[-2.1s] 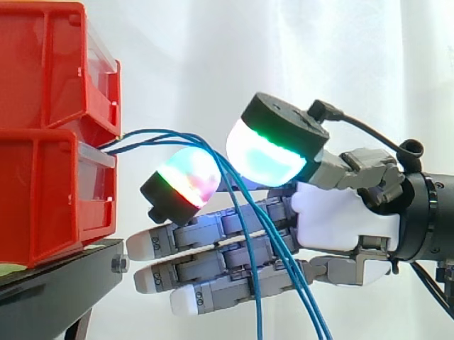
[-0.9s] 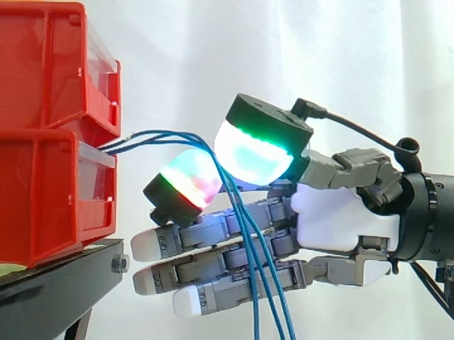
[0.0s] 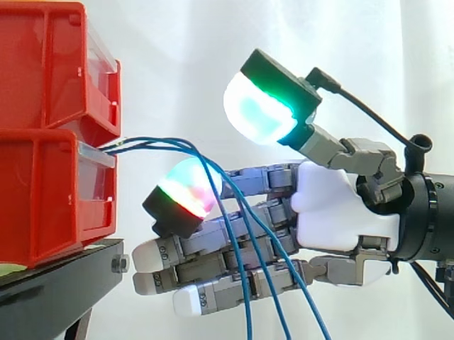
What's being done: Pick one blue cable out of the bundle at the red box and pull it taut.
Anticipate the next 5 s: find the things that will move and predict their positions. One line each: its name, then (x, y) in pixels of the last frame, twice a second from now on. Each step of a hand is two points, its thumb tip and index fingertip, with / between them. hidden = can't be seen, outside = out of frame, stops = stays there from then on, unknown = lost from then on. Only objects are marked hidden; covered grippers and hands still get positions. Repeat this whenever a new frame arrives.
blue cable: (240, 193) (250, 191) (261, 183) (272, 176) (260, 175) (248, 193) (243, 191) (241, 191) (246, 193) (253, 193) (251, 194)
blue cable with tape tag: (232, 189) (245, 190) (254, 180) (262, 171) (257, 172) (244, 193) (236, 193) (232, 195) (238, 196) (248, 194) (243, 196)
blue cable: (216, 191) (226, 189) (227, 183) (228, 177) (219, 183) (199, 202) (196, 202) (195, 204) (195, 206) (194, 205) (190, 208)
five-fingered robot hand: (245, 120)/(201, 176) (232, 152)/(211, 174) (236, 132)/(212, 162) (240, 112)/(214, 151) (239, 135)/(219, 156) (250, 177)/(223, 186) (259, 200)/(216, 183) (260, 195)/(211, 182) (248, 163)/(215, 185) (249, 168)/(222, 185) (256, 160)/(219, 186)

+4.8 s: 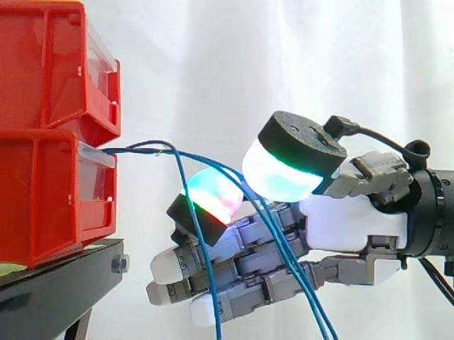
blue cable: (254, 194) (245, 193) (243, 193) (243, 196) (242, 201) (246, 204) (258, 199) (261, 204) (240, 221) stops
blue cable with tape tag: (248, 195) (236, 198) (236, 197) (236, 199) (234, 205) (217, 217) (182, 233) (197, 229) (196, 234) stops
blue cable: (192, 206) (187, 210) (186, 210) (188, 212) (193, 214) (197, 215) (199, 215) (209, 212) (187, 220) stops
five-fingered robot hand: (264, 180)/(222, 185) (244, 129)/(216, 188) (238, 156)/(217, 189) (238, 173)/(220, 194) (244, 189)/(226, 206) (255, 200)/(236, 214) (265, 193)/(245, 205) (279, 205)/(262, 218) (297, 249)/(277, 260) stops

